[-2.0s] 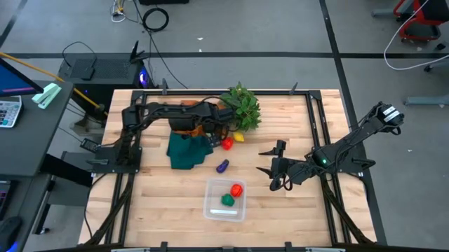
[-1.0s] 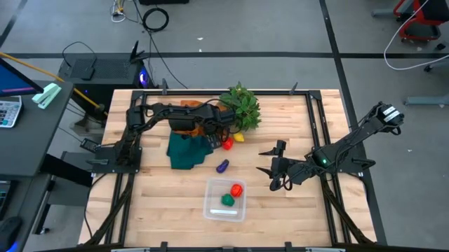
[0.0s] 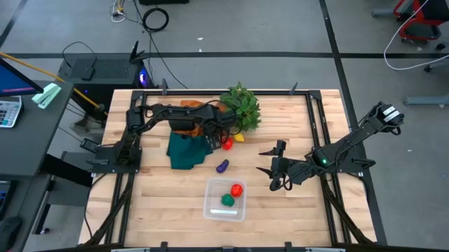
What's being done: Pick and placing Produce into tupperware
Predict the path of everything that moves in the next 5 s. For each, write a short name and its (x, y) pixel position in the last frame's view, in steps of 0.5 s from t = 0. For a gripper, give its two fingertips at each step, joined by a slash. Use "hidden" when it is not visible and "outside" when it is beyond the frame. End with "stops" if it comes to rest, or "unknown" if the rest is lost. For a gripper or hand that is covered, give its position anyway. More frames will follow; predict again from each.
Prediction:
robot's left gripper: (209, 131)/(211, 139) (211, 135)/(212, 144) (214, 146)/(215, 155) (218, 165)/(219, 175) (222, 185)/(222, 195) (224, 188)/(224, 199) (219, 187)/(220, 196) (218, 187)/(219, 197) (218, 187)/(219, 199) (218, 179)/(219, 190) (208, 158)/(209, 168)
robot's right gripper: (257, 166)/(259, 155) (257, 166)/(259, 155) (257, 168)/(258, 157) (259, 176)/(260, 165) (261, 182)/(261, 171) (262, 193)/(260, 181) (262, 193)/(260, 181) (262, 193)/(260, 181) (262, 193)/(260, 181) (262, 192)/(260, 180) (258, 184)/(257, 173)

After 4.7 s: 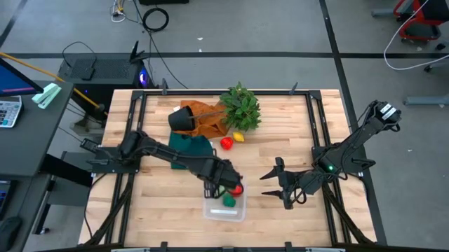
robot's left gripper: (212, 168)/(213, 179) (204, 151)/(205, 160) (200, 148)/(202, 155) (205, 152)/(206, 158) (206, 150)/(207, 155) (206, 154)/(207, 159) (205, 153)/(206, 158) (201, 158)/(202, 163) stops
robot's right gripper: (262, 192)/(260, 180) (256, 180)/(255, 169) (255, 178)/(254, 167) (249, 165)/(249, 155) (238, 154)/(237, 144) (226, 161)/(223, 152) (228, 165)/(223, 157) (227, 166)/(222, 158) (225, 168)/(219, 161) (226, 171)/(220, 164) (225, 170)/(220, 164)

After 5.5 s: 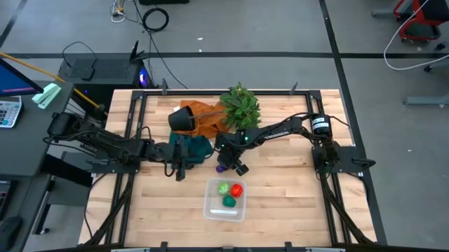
purple toy eggplant: (222, 166) (221, 165) (220, 162) (221, 176) (220, 197) (216, 201) (214, 200) stops
robot's left gripper: (199, 157)/(200, 162) (199, 158)/(200, 162) (199, 158)/(199, 161) (199, 158)/(199, 161) (199, 158)/(200, 161) (198, 176)/(197, 179) (196, 188)/(195, 190) (197, 187)/(196, 189) (197, 187)/(196, 189) (199, 175)/(199, 177) (202, 162)/(203, 164)
robot's right gripper: (225, 170)/(221, 165) (222, 168)/(219, 165) (221, 164)/(218, 161) (226, 184)/(223, 180) (221, 200)/(217, 197) (219, 201)/(214, 198) (217, 201)/(212, 198) (219, 201)/(214, 198) (221, 200)/(213, 196) (224, 188)/(217, 182) (226, 159)/(220, 151)

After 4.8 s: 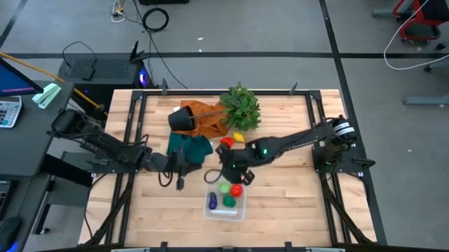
red toy apple: (227, 143) hidden (227, 143) (227, 143) (227, 143) hidden hidden hidden (222, 155) (225, 176) (229, 201)
robot's left gripper: (202, 166)/(202, 168) (201, 156)/(202, 157) (200, 152)/(201, 155) (199, 151)/(201, 156) (199, 151)/(201, 157) (198, 151)/(201, 157) (198, 151)/(200, 157) (198, 152)/(200, 158) (200, 160)/(201, 167) (199, 163)/(200, 170) (200, 165)/(200, 172)
robot's right gripper: (226, 170)/(220, 164) (226, 147)/(221, 140) (228, 149)/(219, 141) (231, 149)/(221, 140) (231, 148)/(221, 140) (232, 150)/(222, 143) (231, 148)/(224, 143) (224, 149)/(216, 144) (221, 161)/(213, 156) (224, 180)/(216, 174) (228, 204)/(222, 196)

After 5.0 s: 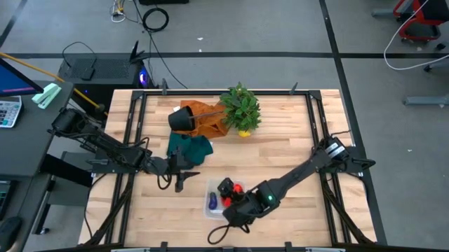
red toy apple: (229, 201) hidden hidden (218, 206) (218, 207) (219, 207) (220, 207) stops
robot's left gripper: (200, 165)/(200, 172) (200, 165)/(200, 172) (196, 182)/(195, 189) (192, 191)/(190, 198) (192, 192)/(190, 199) (192, 192)/(190, 199) (192, 192)/(190, 199) (192, 192)/(190, 199) (192, 192)/(190, 199) (195, 178)/(195, 185) (210, 167)/(212, 174)
robot's right gripper: (228, 204)/(222, 196) (223, 220)/(217, 210) (220, 215)/(215, 205) (217, 213)/(212, 203) (217, 214)/(213, 203) (218, 213)/(214, 202) (219, 213)/(215, 201) (220, 215)/(215, 202) (222, 209)/(216, 196) (235, 184)/(233, 171) (250, 164)/(252, 152)

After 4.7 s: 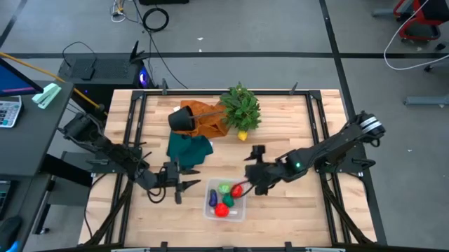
robot's left gripper: (200, 172)/(200, 180) (212, 162)/(214, 169) (215, 147)/(217, 154) stops
robot's right gripper: (245, 174)/(244, 162) (253, 161)/(257, 150) (256, 147)/(263, 139) (250, 146)/(258, 140) (244, 147)/(252, 140) (240, 145)/(251, 137) (237, 139)/(248, 132) (237, 140)/(248, 133) (237, 139)/(248, 132) stops

